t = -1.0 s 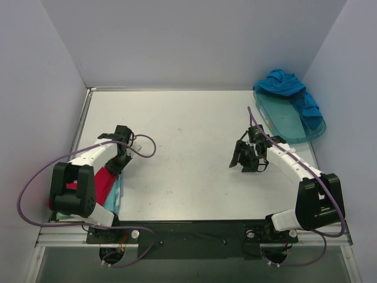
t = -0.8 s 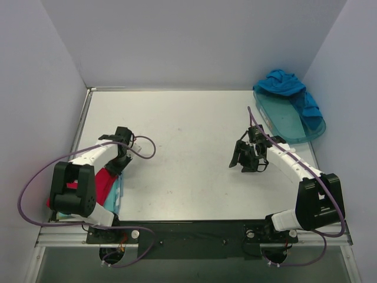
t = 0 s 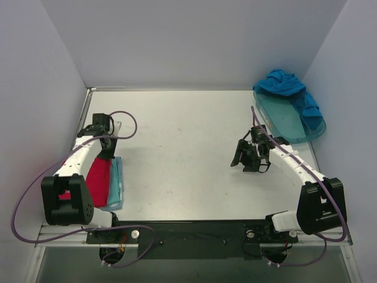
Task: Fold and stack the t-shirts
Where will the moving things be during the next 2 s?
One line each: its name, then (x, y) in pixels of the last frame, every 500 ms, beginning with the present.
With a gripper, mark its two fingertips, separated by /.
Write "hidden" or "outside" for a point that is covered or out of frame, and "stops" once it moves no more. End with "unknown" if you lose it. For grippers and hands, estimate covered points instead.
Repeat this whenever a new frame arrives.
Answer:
robot's left gripper: (108, 159)/(108, 159) (111, 164)/(112, 164) (106, 142)/(123, 147) (109, 161)/(128, 169) (111, 160)/(129, 165)
robot's right gripper: (232, 165)/(243, 170) (233, 166)/(244, 170) (243, 162)/(255, 167) (254, 165)/(267, 170) (258, 165)/(272, 169)

